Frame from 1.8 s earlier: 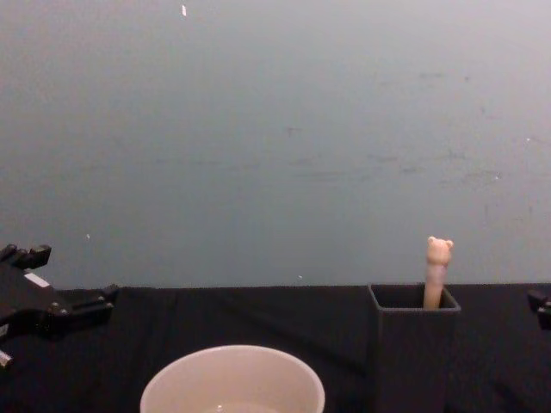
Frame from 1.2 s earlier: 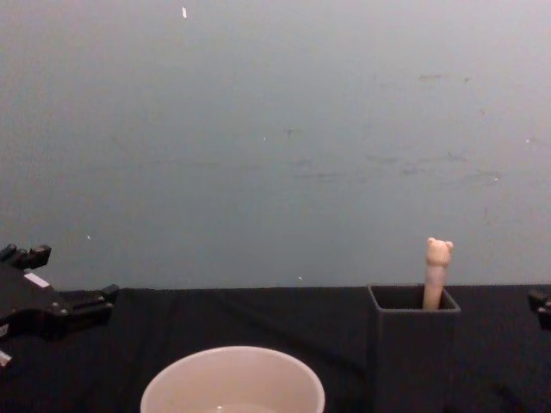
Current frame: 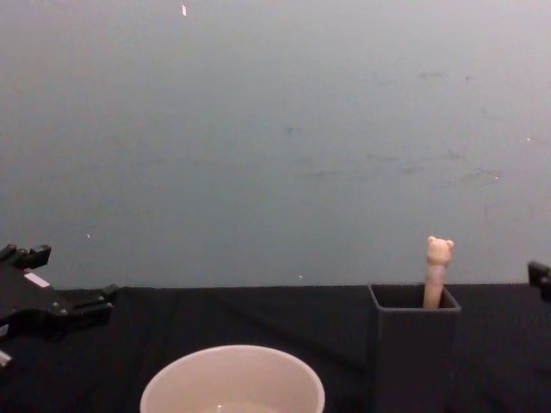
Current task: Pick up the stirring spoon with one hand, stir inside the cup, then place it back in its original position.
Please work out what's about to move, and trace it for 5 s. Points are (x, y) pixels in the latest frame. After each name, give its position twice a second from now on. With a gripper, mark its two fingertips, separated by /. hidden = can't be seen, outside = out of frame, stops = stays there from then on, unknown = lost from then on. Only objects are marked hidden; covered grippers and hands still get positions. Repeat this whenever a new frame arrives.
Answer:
metal spoon with bear-shaped handle: (428, 332) (428, 332) (428, 332) (428, 332) (428, 332) (428, 332) (428, 332) (428, 332) (428, 328) (429, 321) (430, 306)
robot's right gripper: (537, 272)/outside (521, 269)/outside (474, 281)/(529, 251) (431, 280)/(484, 251) (410, 277)/(462, 250) (406, 276)/(458, 251) (406, 275)/(458, 250) (414, 270)/(448, 254) (428, 265)/(440, 259) (428, 265)/(440, 259) (427, 239)/(439, 235)

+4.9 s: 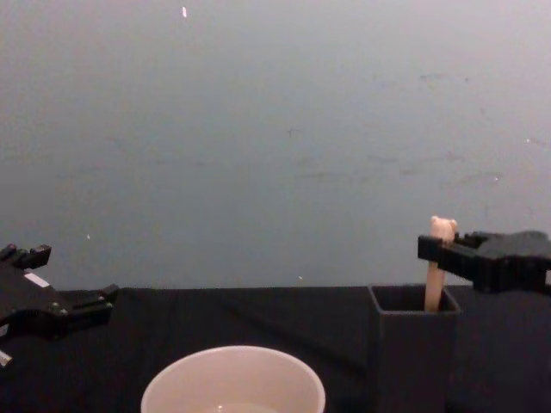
metal spoon with bear-shaped handle: (430, 314) (433, 252) (428, 205) (388, 215) (348, 226) (311, 247) (289, 302) (270, 336) (260, 345) (272, 345) (284, 346)
robot's right gripper: (427, 245)/(438, 240) (439, 182)/(450, 180) (445, 117)/(456, 117) (417, 85)/(428, 87) (363, 105)/(375, 106) (312, 167)/(325, 165) (282, 229)/(295, 223) (262, 269)/(275, 261) (228, 284)/(241, 276) (220, 282)/(234, 274) (270, 271)/(282, 264)

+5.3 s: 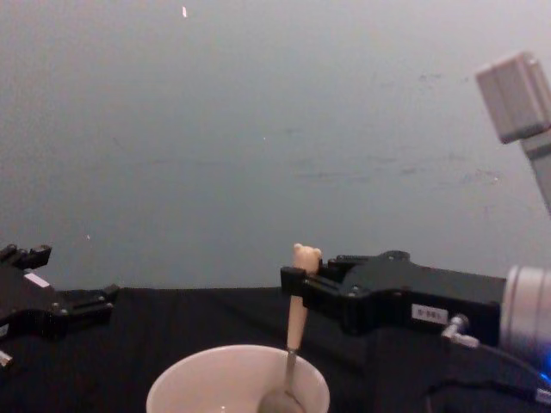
metal spoon with bear-shaped handle: (292, 346) (269, 360) (244, 365) (241, 351) (262, 352) (264, 372) (236, 379) (226, 363) (257, 350) (280, 360) (259, 370)
robot's right gripper: (289, 277)/(301, 269) (270, 290)/(282, 280) (226, 293)/(239, 285) (225, 282)/(238, 275) (261, 285)/(273, 277) (270, 300)/(282, 291) (229, 310)/(242, 300) (214, 294)/(228, 285) (250, 280)/(263, 272) (282, 290)/(294, 282) (261, 297)/(273, 288)

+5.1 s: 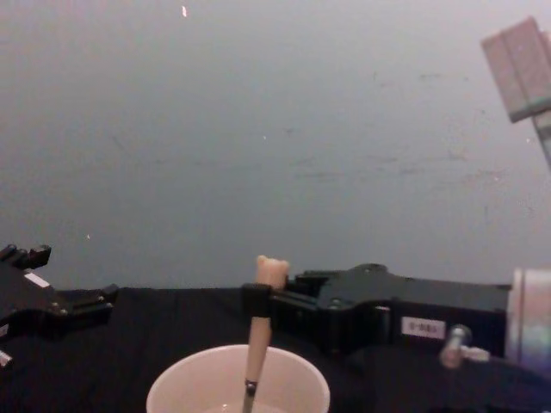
metal spoon with bear-shaped handle: (252, 372) (231, 342) (251, 343) (271, 345) (279, 335) (282, 296) (312, 242) (356, 204) (404, 185) (436, 200) (440, 241)
robot's right gripper: (251, 296)/(264, 288) (226, 272)/(239, 265) (258, 263)/(271, 256) (289, 271)/(300, 264) (275, 261)/(287, 254) (279, 224)/(292, 220) (320, 164)/(332, 164) (370, 126)/(381, 128) (424, 108)/(435, 111) (453, 128)/(464, 129) (449, 168)/(460, 168)

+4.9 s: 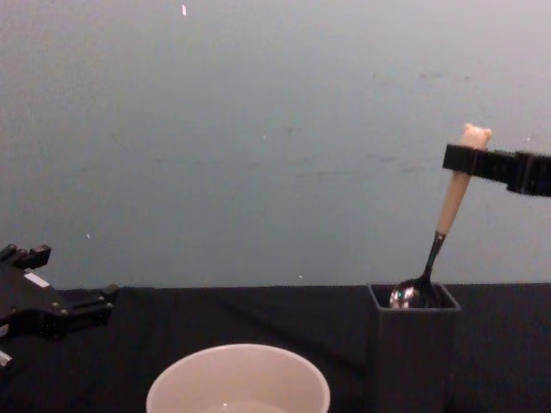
metal spoon with bear-shaped handle: (442, 228) (432, 294) (426, 322) (427, 330) stops
robot's right gripper: (452, 157)/(463, 157) (432, 226)/(443, 222) (420, 263)/(431, 258) (422, 274)/(433, 269) (422, 274)/(433, 269) (411, 277)/(438, 265) (401, 282)/(450, 260) (420, 218)/(476, 204) (494, 204)/outside (502, 295)/outside (503, 303)/outside

